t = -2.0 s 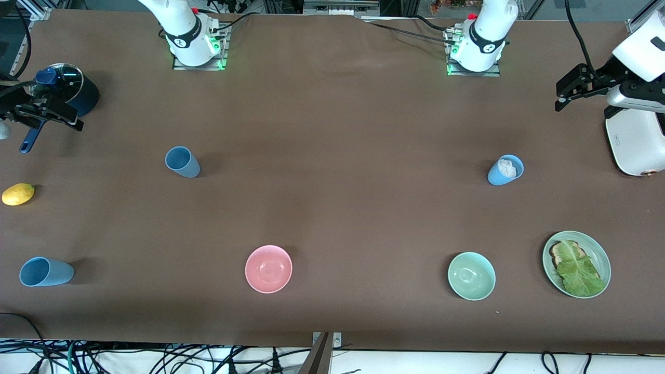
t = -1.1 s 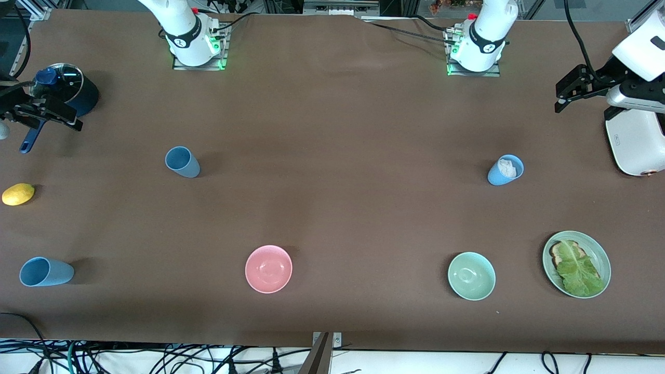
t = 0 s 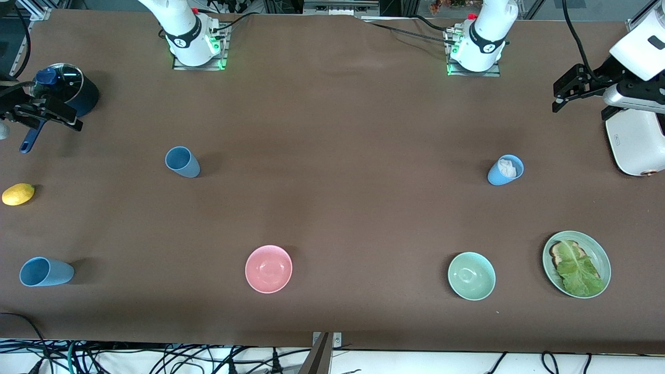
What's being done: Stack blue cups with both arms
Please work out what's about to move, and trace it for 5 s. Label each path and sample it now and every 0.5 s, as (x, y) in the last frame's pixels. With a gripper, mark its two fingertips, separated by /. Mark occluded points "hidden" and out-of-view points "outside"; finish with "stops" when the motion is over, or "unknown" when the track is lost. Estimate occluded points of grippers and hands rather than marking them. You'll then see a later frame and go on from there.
robot's left gripper: (555, 108)/(601, 116) (556, 110)/(602, 117) (556, 110)/(602, 118) (535, 135)/(575, 143) (526, 156)/(564, 165) (547, 163)/(581, 169) (532, 159)/(564, 165) (523, 157)/(553, 162) (519, 162)/(549, 167) (516, 171)/(545, 175) (512, 175)/(541, 179)

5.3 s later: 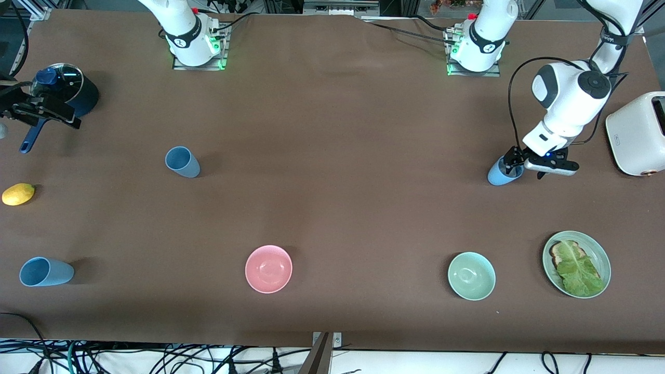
blue cup with white contents: (505, 170) (505, 170) (505, 171) (508, 168) (514, 160) (521, 152) (503, 143) (436, 135) (370, 137) (353, 154) (338, 170)
robot's left gripper: (509, 173)/(538, 177) (510, 174)/(528, 177) (517, 176)/(520, 176) (518, 173)/(520, 174) (544, 162)/(546, 162) (555, 152)/(558, 152) (524, 146)/(527, 146) (450, 132)/(453, 132) (379, 135)/(381, 134) (353, 154)/(355, 153) (346, 164)/(348, 162)
robot's right gripper: (38, 123)/(77, 125) (38, 123)/(77, 125) (38, 123)/(77, 125) (38, 123)/(77, 125) (38, 123)/(77, 125) (38, 123)/(77, 125) (36, 123)/(75, 125) (34, 123)/(73, 125) (33, 122)/(72, 124) (70, 132)/(107, 133) (101, 145)/(133, 145)

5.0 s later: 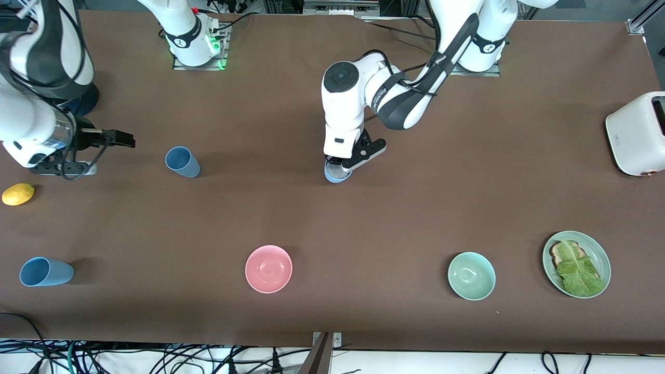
empty blue cup: (182, 162) (182, 162) (182, 162) (182, 162) (181, 163) (167, 161) (166, 153) (204, 147) (260, 151) (304, 161) (329, 164)
robot's left gripper: (346, 163)/(348, 162) (347, 167)/(349, 166) (347, 170)/(348, 169) (343, 177)/(356, 169) (339, 180)/(364, 168) (352, 158)/(381, 150) (436, 144)/(473, 143) (533, 149)/(574, 153) (582, 136)/(625, 135) (584, 125)/(628, 125) (583, 123)/(626, 124)
robot's right gripper: (98, 143)/(131, 143) (130, 154)/(159, 154) (140, 160)/(168, 160) (152, 163)/(175, 162) (167, 164)/(169, 164) (157, 164)/(159, 164) (139, 153)/(140, 153) (189, 146)/(191, 146) (249, 147)/(250, 147) (292, 161)/(294, 161) (317, 162)/(318, 162)

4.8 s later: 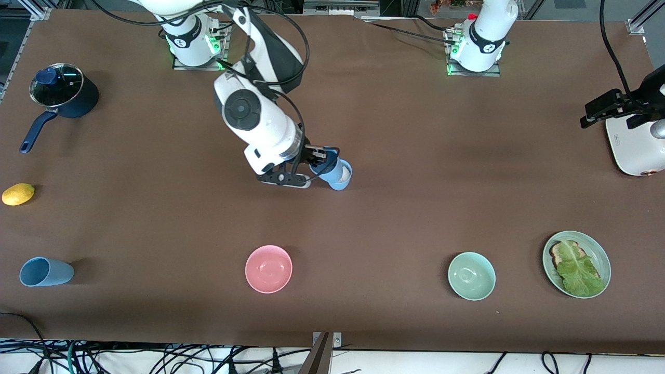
robot's left gripper: (583, 123)/(627, 124) (579, 124)/(622, 124) (572, 124)/(615, 124) (569, 127)/(611, 128) (566, 128)/(608, 128) (565, 128)/(607, 129) (564, 129)/(605, 130) (564, 129)/(605, 130) (563, 129)/(605, 130) (563, 129)/(605, 130) (554, 124)/(596, 126)
robot's right gripper: (313, 164)/(314, 164) (317, 161)/(319, 162) (319, 161)/(320, 161) (319, 166)/(323, 166) (312, 168)/(336, 168) (264, 170)/(298, 171) (174, 156)/(211, 157) (114, 149)/(152, 151) (85, 138)/(121, 139) (58, 130)/(97, 133) (66, 127)/(104, 134)

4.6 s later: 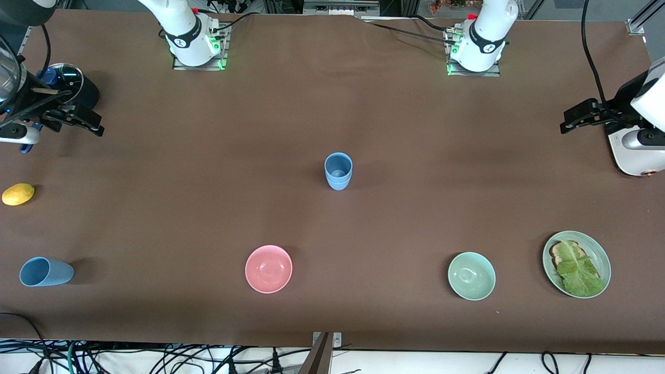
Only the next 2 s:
robot's left gripper: (563, 129)/(604, 130) (555, 124)/(596, 126) (553, 120)/(595, 123) (552, 110)/(594, 112) (551, 110)/(592, 112)

